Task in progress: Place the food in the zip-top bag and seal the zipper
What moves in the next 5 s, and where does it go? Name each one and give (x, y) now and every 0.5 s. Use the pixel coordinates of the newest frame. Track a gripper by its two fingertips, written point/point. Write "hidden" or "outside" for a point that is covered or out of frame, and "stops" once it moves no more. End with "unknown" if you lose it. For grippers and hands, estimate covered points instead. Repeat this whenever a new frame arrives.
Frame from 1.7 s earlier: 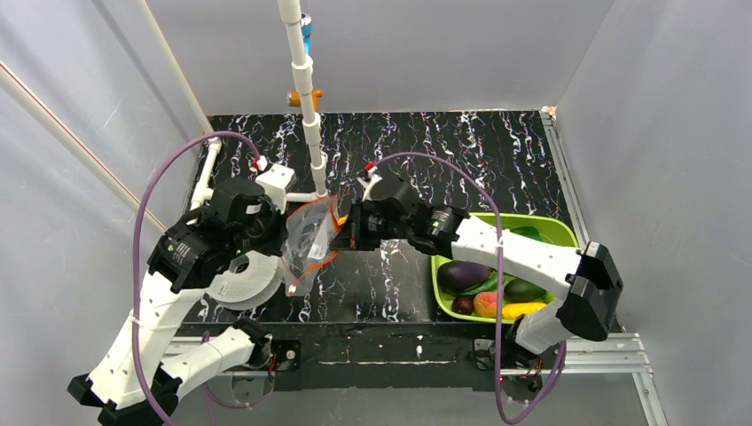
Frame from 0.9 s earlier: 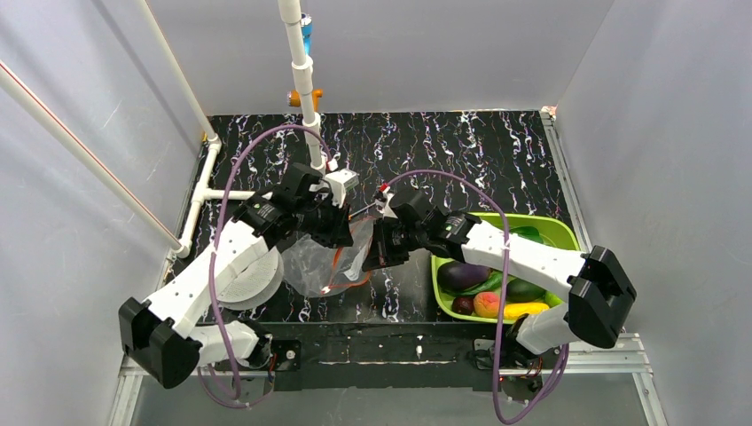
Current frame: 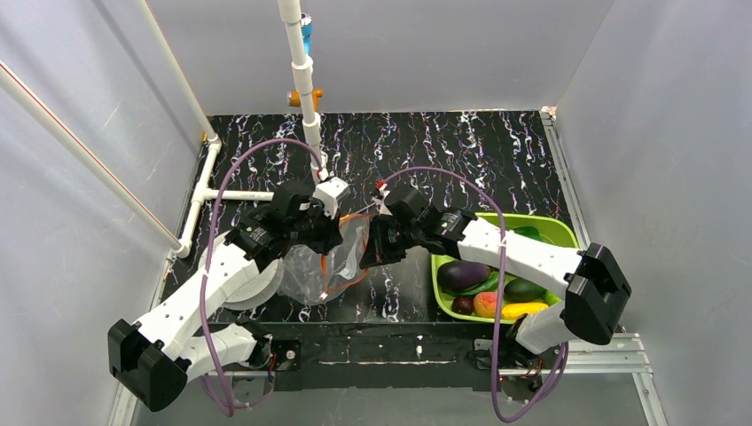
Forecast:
purple eggplant: (464, 275) (464, 275) (464, 275) (464, 275) (463, 277) (462, 277) (433, 260) (396, 238) (361, 258) (360, 256) (360, 249)
robot's right gripper: (361, 264)/(361, 264) (376, 252)/(404, 246) (448, 250)/(478, 269) (460, 260)/(478, 290) (454, 256)/(469, 287) (447, 265)/(460, 290) (450, 260)/(466, 283) (383, 245)/(397, 246) (347, 267)/(354, 269) (343, 265)/(353, 274) (343, 251)/(356, 262)

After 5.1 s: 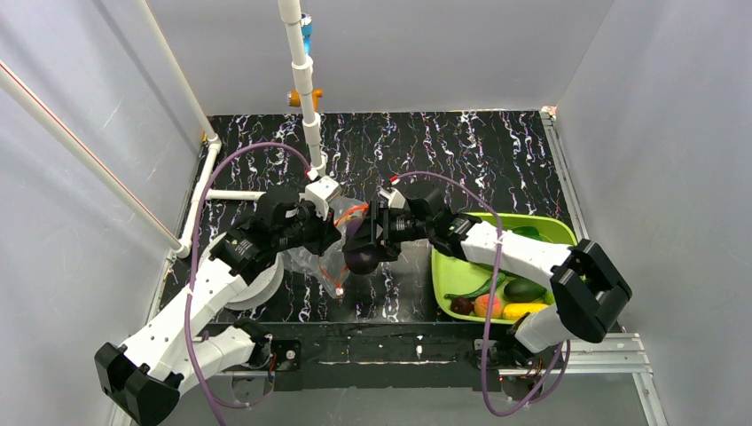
clear zip-top bag with orange zipper: (327, 246) (327, 247) (327, 246) (327, 244) (330, 245) (331, 248) (331, 250) (334, 246) (334, 257) (339, 246) (340, 229)
purple eggplant: (361, 247) (364, 251) (360, 242) (363, 247) (353, 252) (323, 241) (318, 240) (325, 247) (329, 271) (334, 261) (332, 242)
robot's left gripper: (340, 234)/(341, 235) (342, 235)/(343, 236) (343, 235)/(345, 236) (346, 236)/(347, 237) (349, 237)/(350, 238) (350, 237)/(351, 238) (349, 237)/(351, 238) (340, 222)/(341, 223) (336, 242)/(337, 242) (335, 223)/(336, 224) (334, 210)/(336, 210)
robot's right gripper: (344, 248)/(358, 257) (347, 258)/(364, 259) (343, 242)/(357, 251) (345, 242)/(365, 254) (350, 242)/(369, 251) (352, 246)/(363, 249) (369, 257)/(386, 255) (362, 256)/(362, 256) (356, 266)/(356, 266) (383, 253)/(404, 245) (463, 258)/(495, 272)

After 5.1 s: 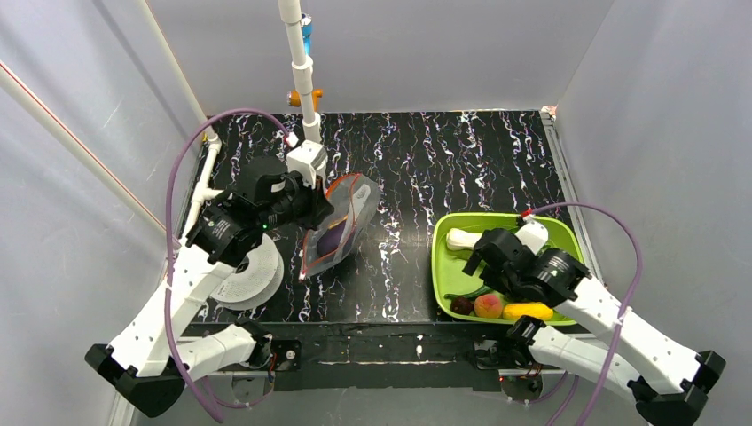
clear zip-top bag with orange zipper: (340, 226) (345, 245) stops
purple eggplant: (331, 239) (334, 256) (337, 257) (336, 258) (336, 258) (336, 257) (337, 255) stops
orange-red peach: (488, 305) (487, 304) (482, 299) (469, 280) (430, 248) (382, 240) (363, 240) (357, 236) (345, 258) (338, 265) (336, 265)
robot's left gripper: (333, 208)/(334, 208) (350, 230)/(352, 230) (360, 239)/(361, 240) (353, 234)/(354, 234) (352, 234)/(353, 235) (355, 236)/(356, 237) (345, 232)/(347, 233) stops
robot's right gripper: (469, 267)/(501, 284) (474, 286)/(505, 305) (467, 296)/(489, 309) (468, 282)/(487, 291) (431, 254)/(449, 255) (352, 257)/(361, 248) (343, 252)/(354, 246) (356, 249)/(370, 246) (347, 247)/(374, 242) (361, 245)/(388, 237) (425, 232)/(459, 230)

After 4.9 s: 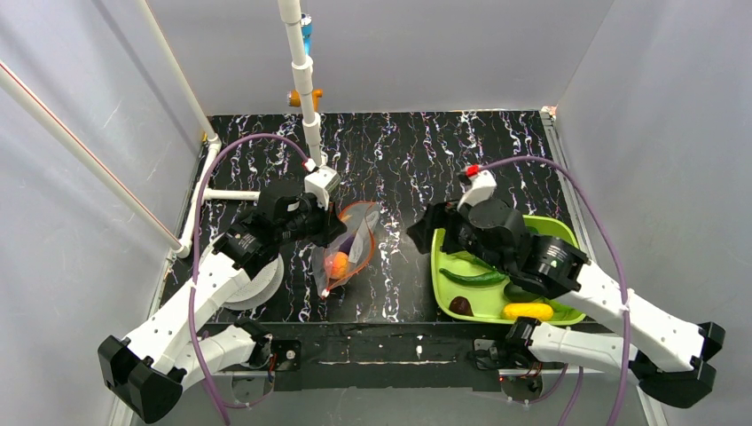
dark green avocado: (524, 291) (524, 291) (524, 291) (521, 285) (521, 280) (516, 269) (483, 229) (401, 235) (353, 237) (356, 235) (348, 246)
robot's right gripper: (409, 228)/(441, 222) (486, 250)/(512, 270) (513, 267)/(535, 295) (512, 274)/(528, 298) (502, 282)/(513, 300) (507, 263)/(519, 283) (458, 236)/(470, 245) (372, 271)/(382, 265) (338, 257)/(350, 254) (348, 251)/(364, 251) (337, 256)/(359, 253)

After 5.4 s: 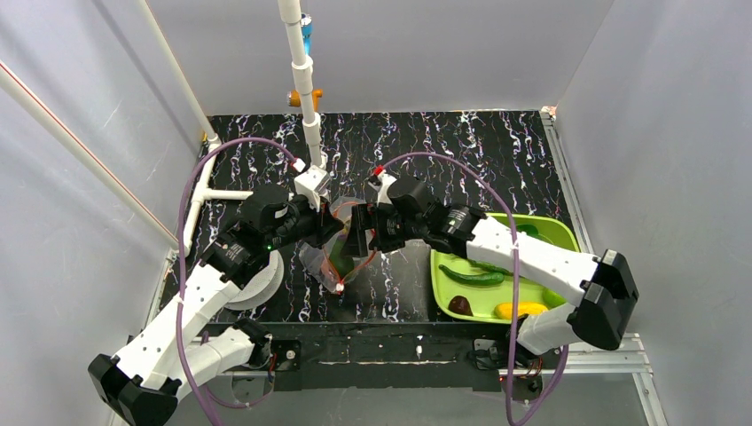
robot's right gripper: (341, 252)/(367, 247) (405, 241)/(435, 235) (488, 245)/(515, 262) (506, 264)/(521, 286) (503, 261)/(512, 279) (508, 268)/(509, 271) (513, 256)/(518, 269) (507, 263)/(515, 283) (503, 256)/(513, 276) (468, 274)/(478, 293) (466, 273)/(474, 291)

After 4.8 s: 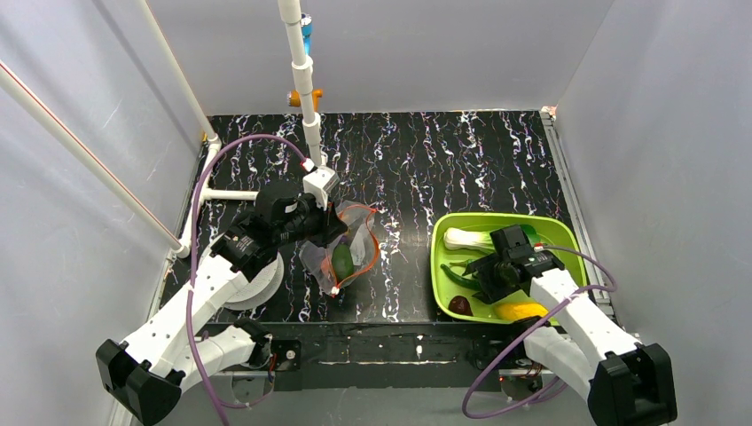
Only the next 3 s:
long green chili pepper: (472, 281) (468, 273) (472, 259) (424, 224) (348, 249) (349, 251) (360, 247)
robot's right gripper: (466, 275)/(474, 294) (467, 274)/(471, 284) (477, 257)/(480, 265) (415, 224)/(420, 225) (345, 250)/(349, 248) (340, 245)/(354, 243) (354, 233)/(365, 233)

